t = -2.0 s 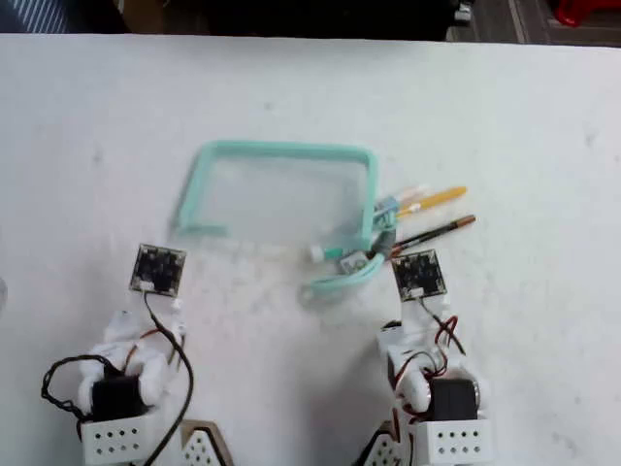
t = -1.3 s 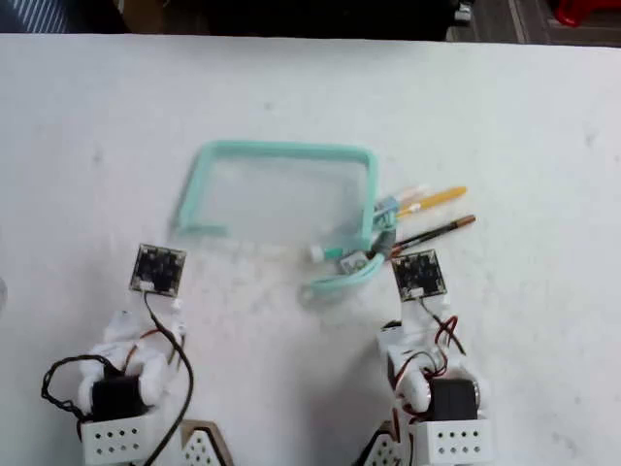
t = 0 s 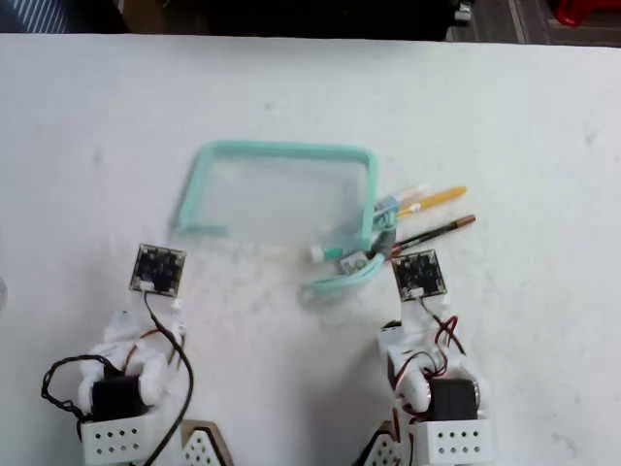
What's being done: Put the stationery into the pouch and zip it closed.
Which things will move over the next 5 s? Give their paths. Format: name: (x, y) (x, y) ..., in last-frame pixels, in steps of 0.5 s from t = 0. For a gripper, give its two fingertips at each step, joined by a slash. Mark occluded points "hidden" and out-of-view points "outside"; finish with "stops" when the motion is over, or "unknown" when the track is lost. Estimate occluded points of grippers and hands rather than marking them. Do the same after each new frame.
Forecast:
left gripper: (148, 313)/(156, 314) (148, 313)/(156, 314) (148, 313)/(156, 314) (148, 313)/(156, 314) (148, 313)/(156, 314) (146, 306)/(153, 307) (141, 296)/(149, 298) (137, 287)/(145, 289) (140, 277)/(147, 280) (146, 269)/(151, 272) (149, 261)/(153, 266)
right gripper: (406, 320)/(413, 319) (406, 320)/(413, 319) (398, 317)/(406, 316) (388, 312)/(396, 310) (377, 307)/(385, 304) (379, 303)/(387, 300) (388, 300)/(395, 298) (396, 297)/(404, 295) (398, 299)/(406, 296) (398, 303)/(405, 300) (397, 307)/(404, 303)

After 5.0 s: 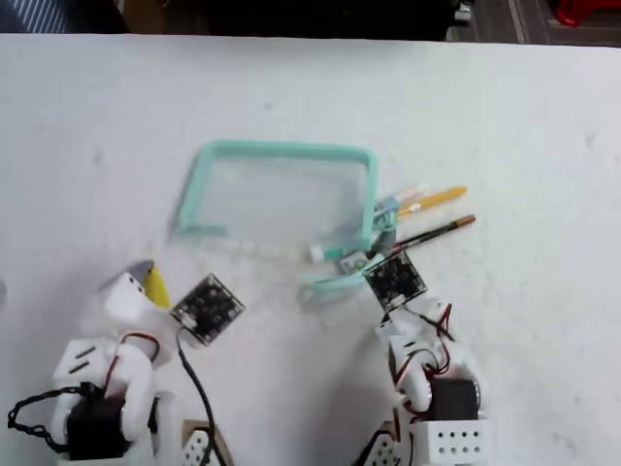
left gripper: (151, 260)/(155, 265) (123, 267)/(127, 273) (94, 273)/(98, 281) (93, 287)/(97, 296) (99, 303)/(103, 313) (105, 319)/(109, 330) (148, 265)/(151, 271) (168, 220)/(173, 223) (176, 175)/(181, 183) (252, 192)/(266, 210) (281, 228)/(304, 250)
right gripper: (397, 307)/(404, 303) (397, 307)/(404, 303) (397, 307)/(404, 303) (397, 307)/(404, 303) (397, 307)/(404, 303) (397, 307)/(404, 303) (397, 308)/(403, 304) (396, 312)/(403, 308) (396, 312)/(403, 308) (404, 307)/(411, 304) (423, 295)/(431, 293)

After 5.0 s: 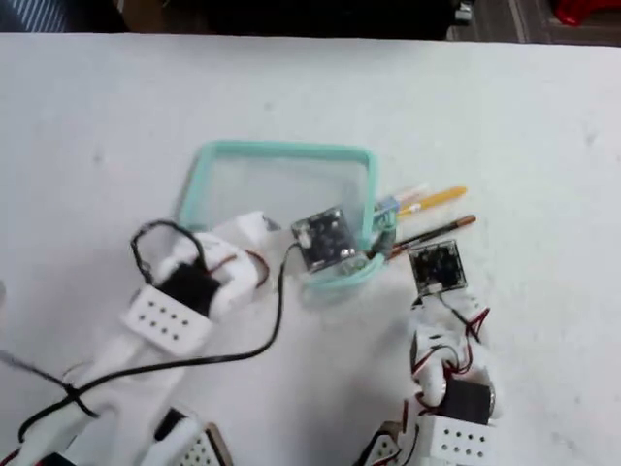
clear pouch with mint zipper: (278, 199) (278, 199) (278, 199) (278, 199) (278, 199) (271, 198) (271, 197) (282, 194) (296, 190) (297, 200) (304, 195)
left gripper: (281, 228)/(304, 250) (287, 237)/(305, 256) (286, 242)/(305, 263) (280, 237)/(301, 256) (280, 235)/(299, 256) (276, 233)/(293, 249) (273, 231)/(287, 243) (287, 225)/(299, 239) (304, 218)/(316, 235) (281, 226)/(304, 266) (272, 206)/(305, 251)
right gripper: (423, 295)/(431, 293) (409, 272)/(418, 270) (394, 218)/(412, 214) (389, 221)/(414, 218) (385, 230)/(408, 227) (380, 236)/(391, 235) (378, 224)/(387, 222) (382, 206)/(390, 203) (388, 186)/(396, 184) (382, 186)/(389, 183) (370, 182)/(378, 179)

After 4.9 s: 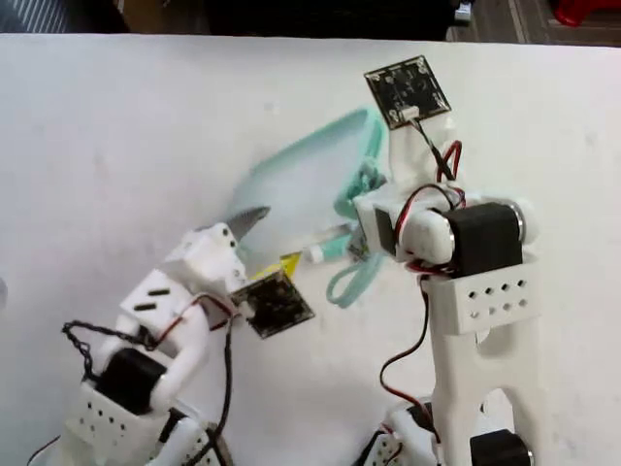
clear pouch with mint zipper: (306, 195) (298, 196) (286, 216) (282, 221) (268, 218) (252, 222) (264, 232) (261, 232) (265, 223) (269, 214) (260, 211)
left gripper: (270, 208)/(302, 252) (283, 201)/(317, 246) (277, 190)/(303, 235) (272, 198)/(292, 231) (249, 216)/(273, 224) (232, 225)/(265, 224) (237, 235)/(290, 244) (244, 234)/(270, 236) (244, 235)/(269, 236) (244, 235)/(269, 236) (233, 230)/(258, 231)
right gripper: (378, 185)/(386, 183) (339, 168)/(346, 165) (311, 177)/(319, 174) (306, 178)/(313, 175) (291, 162)/(299, 159) (267, 153)/(275, 150) (259, 146)/(266, 143) (258, 145)/(266, 142) (281, 119)/(289, 116) (305, 93)/(312, 90) (354, 120)/(373, 113)

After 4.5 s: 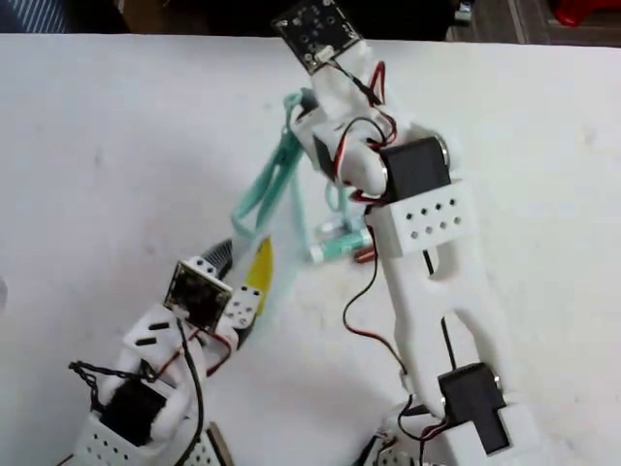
clear pouch with mint zipper: (269, 214) (260, 211) (252, 208) (254, 205) (268, 202) stops
red and black pen: (415, 238) (415, 238) (415, 238) (415, 238) (415, 238) (415, 238) (419, 243) (425, 249) (430, 255) (467, 178) (469, 142)
left gripper: (244, 235)/(269, 236) (233, 230)/(258, 231) (222, 226)/(248, 225) (218, 225)/(248, 224) (225, 228)/(263, 227) (227, 230)/(261, 230) (229, 232)/(263, 232) (230, 234)/(265, 234) stops
right gripper: (305, 93)/(312, 90) (354, 120)/(373, 113) (404, 146)/(433, 137) (434, 175)/(468, 169) (435, 205)/(465, 212) (430, 214)/(459, 225) (432, 219)/(457, 229) (437, 224)/(455, 231) (442, 228)/(453, 234) (476, 139)/(488, 143) (471, 100)/(501, 101)

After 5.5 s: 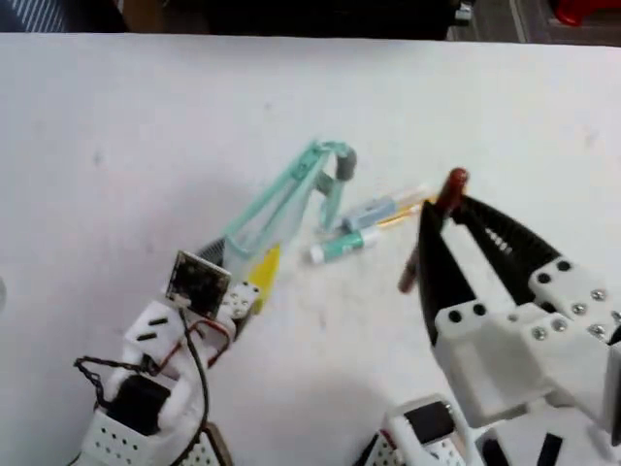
clear pouch with mint zipper: (275, 214) (273, 214) (273, 214) (274, 214) (268, 213) (258, 213) (248, 212) (234, 212) (244, 219) stops
red and black pen: (433, 230) (309, 170) (266, 172) hidden hidden hidden hidden hidden hidden hidden hidden
left gripper: (235, 235)/(279, 243) (235, 235)/(279, 244) (235, 235)/(278, 245) (235, 235)/(278, 245) (230, 237)/(272, 244) (223, 240)/(262, 243) (215, 243)/(252, 242) (205, 246)/(242, 245) (219, 248)/(245, 249) stops
right gripper: (428, 201)/(459, 197) (295, 149)/(320, 138) (242, 152)/(270, 131) (242, 169)/(289, 131) (283, 171)/(333, 139) (350, 176)/(391, 165) (417, 180)/(449, 191) (441, 187)/(467, 207) (430, 184)/(453, 206) (441, 186)/(459, 202) (441, 187)/(455, 200)

